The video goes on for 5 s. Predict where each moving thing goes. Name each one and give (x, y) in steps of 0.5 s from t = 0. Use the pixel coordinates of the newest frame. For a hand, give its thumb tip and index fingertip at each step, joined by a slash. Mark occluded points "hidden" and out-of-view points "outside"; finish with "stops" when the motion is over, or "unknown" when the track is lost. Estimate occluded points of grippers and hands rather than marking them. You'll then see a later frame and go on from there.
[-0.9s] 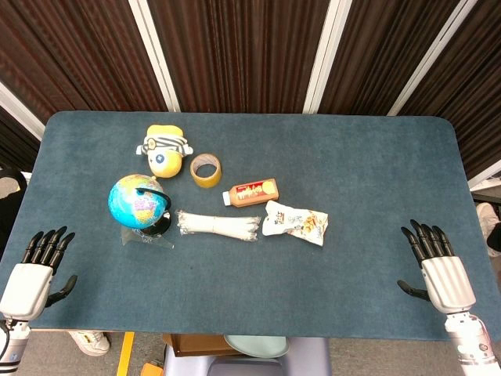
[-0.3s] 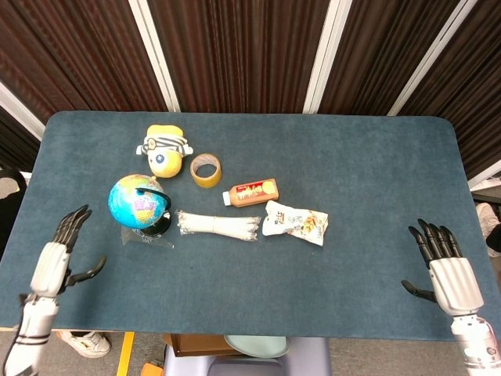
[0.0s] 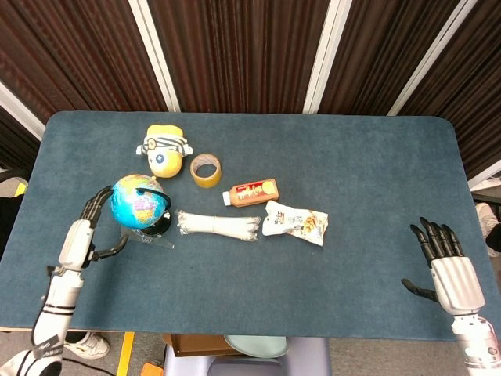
left robot hand: (127, 235)/(113, 190) (140, 226)/(125, 181) (134, 217)/(117, 175) (128, 215)/(110, 173) (121, 211)/(101, 171) (110, 199)/(96, 164) (102, 190)/(80, 159) (107, 201)/(82, 167) (128, 231)/(111, 187) (133, 229)/(117, 185) (131, 224)/(114, 180)

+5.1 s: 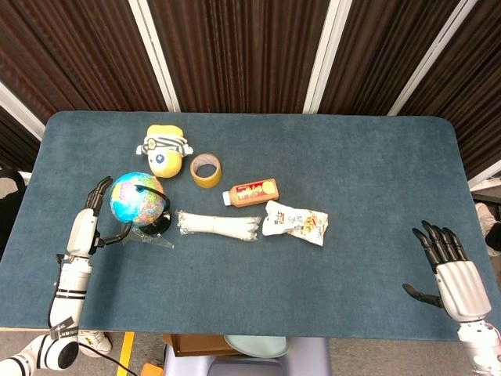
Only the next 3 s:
left robot hand: (131, 222)/(113, 179) (122, 216)/(102, 174) (115, 205)/(95, 168) (112, 200)/(95, 162) (110, 201)/(93, 154) (96, 186)/(75, 150) (90, 218)/(80, 178)
right robot hand: (403, 284)/(413, 229) (406, 284)/(418, 228) (409, 284)/(423, 227) (410, 282)/(422, 226) (411, 280)/(425, 225) (403, 286)/(412, 230) (395, 289)/(398, 233)

